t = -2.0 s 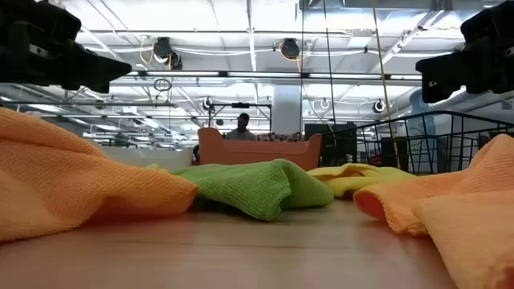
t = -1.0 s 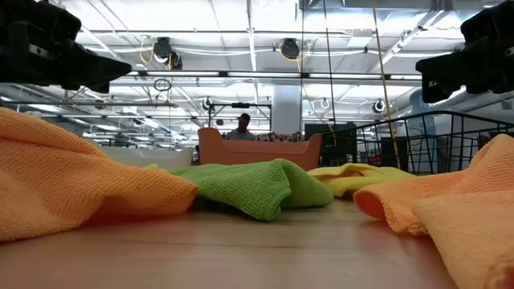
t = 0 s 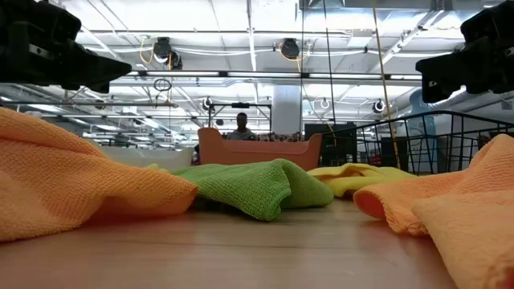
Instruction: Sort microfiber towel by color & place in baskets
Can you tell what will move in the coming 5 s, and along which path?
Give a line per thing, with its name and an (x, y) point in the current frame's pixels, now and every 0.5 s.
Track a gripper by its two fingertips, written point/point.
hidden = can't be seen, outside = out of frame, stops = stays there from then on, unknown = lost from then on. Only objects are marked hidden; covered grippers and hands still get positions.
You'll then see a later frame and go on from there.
robot's left gripper: (129, 70)/(129, 70) (129, 69)/(129, 69) (130, 68)/(129, 68) (129, 67)/(129, 67) (128, 53)/(127, 52) outside outside outside outside outside outside
robot's right gripper: (417, 67)/(417, 67) (417, 67)/(417, 67) (417, 67)/(417, 67) (417, 67)/(417, 67) (417, 67)/(417, 67) (417, 67)/(417, 67) (417, 66)/(417, 66) (417, 66)/(417, 66) (417, 64)/(417, 64) outside outside

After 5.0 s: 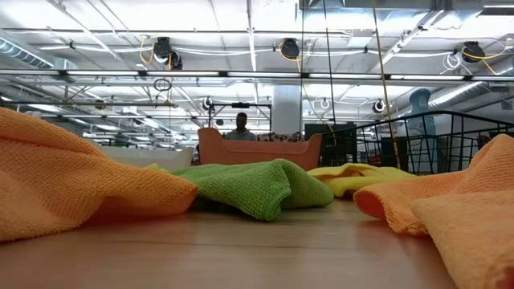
green microfiber towel: (247, 187) (247, 187) (247, 187) (247, 187) (247, 187) (247, 187) (247, 187) (247, 187) (250, 185) (260, 179) (251, 166)
robot's left gripper: outside outside outside outside (188, 43)/(187, 41) (197, 78)/(197, 77) (204, 116)/(201, 111) (230, 147)/(222, 146) (226, 182)/(226, 185) (230, 217)/(229, 224) (237, 143)/(237, 143)
robot's right gripper: outside outside outside outside (380, 21)/(380, 21) (361, 53)/(361, 53) (359, 55)/(359, 55) (355, 46)/(355, 46) stops

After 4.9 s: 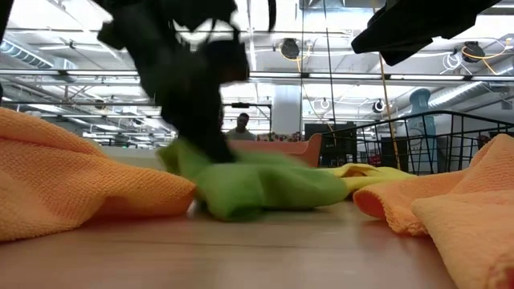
green microfiber towel: (251, 181) (252, 104) (244, 64) (257, 46) (268, 29) (270, 23) (272, 20) (315, 26) (367, 35) (399, 27) (432, 32)
robot's left gripper: (236, 165)/(236, 165) (234, 70)/(234, 69) (226, 36)/(225, 34) (231, 19)/(230, 18) outside outside outside outside (230, 33)/(229, 13) (258, 50)/(262, 37) (270, 76)/(279, 66)
robot's right gripper: (356, 46)/(356, 46) (361, 42)/(361, 42) outside outside outside/(277, 17) outside/(265, 9) outside outside outside outside (437, 9)/(437, 9)

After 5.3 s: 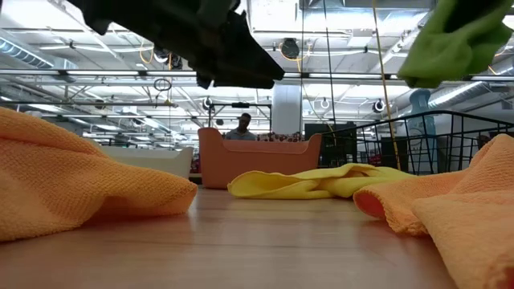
green microfiber towel: (454, 39) (447, 48) (439, 69) (418, 95) (413, 129) (418, 142) (423, 148) (427, 151) stops
robot's left gripper: (275, 85)/(284, 76) (284, 116)/(292, 111) (308, 116)/(317, 109) (309, 114)/(318, 107) (311, 113)/(319, 105) (311, 113)/(320, 104) (311, 112)/(320, 104) (311, 112)/(320, 104) (310, 114)/(319, 106) stops
robot's right gripper: (448, 34)/(448, 35) (436, 46)/(436, 46) (429, 69)/(429, 69) (411, 94)/(411, 94) (406, 127)/(406, 127) (405, 131)/(405, 131) (412, 143)/(414, 144) (411, 119)/(417, 120) (409, 112)/(410, 113) (403, 84)/(404, 85) (424, 137)/(424, 137)

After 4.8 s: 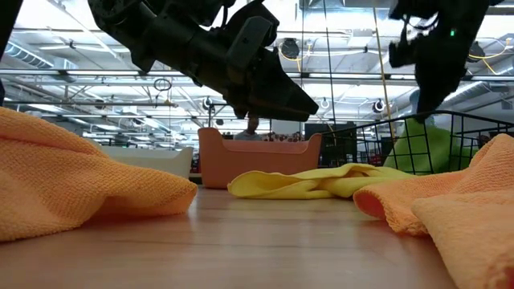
green microfiber towel: (427, 153) (425, 157) (425, 160) (425, 161) (426, 160) (427, 160) (427, 163) (428, 166) stops
robot's right gripper: (418, 123)/(418, 124) (427, 143)/(427, 143) (418, 155)/(418, 155) (430, 139)/(432, 139) (400, 122)/(402, 122) (423, 161)/(423, 161) (427, 164)/(427, 164) (438, 152)/(438, 152) (443, 170)/(443, 170) (440, 166)/(440, 166) (430, 129)/(430, 129)

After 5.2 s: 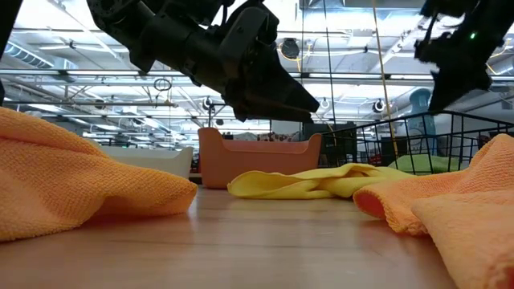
green microfiber towel: hidden hidden hidden hidden hidden hidden hidden hidden (479, 113) (445, 77) (426, 69)
robot's left gripper: (310, 117)/(318, 108) (310, 110)/(318, 97) (298, 115)/(306, 103) (264, 148)/(269, 140) (270, 138)/(273, 125) (280, 125)/(285, 108) (302, 93)/(311, 70) (325, 39)/(337, 8) outside (373, 2)/outside (353, 1)/outside
robot's right gripper: (429, 114)/(429, 114) (390, 47)/(390, 47) (410, 54)/(410, 54) (441, 87)/(441, 87) outside outside outside outside (501, 49)/(501, 49) (456, 15)/(455, 16) (415, 0)/(415, 0)

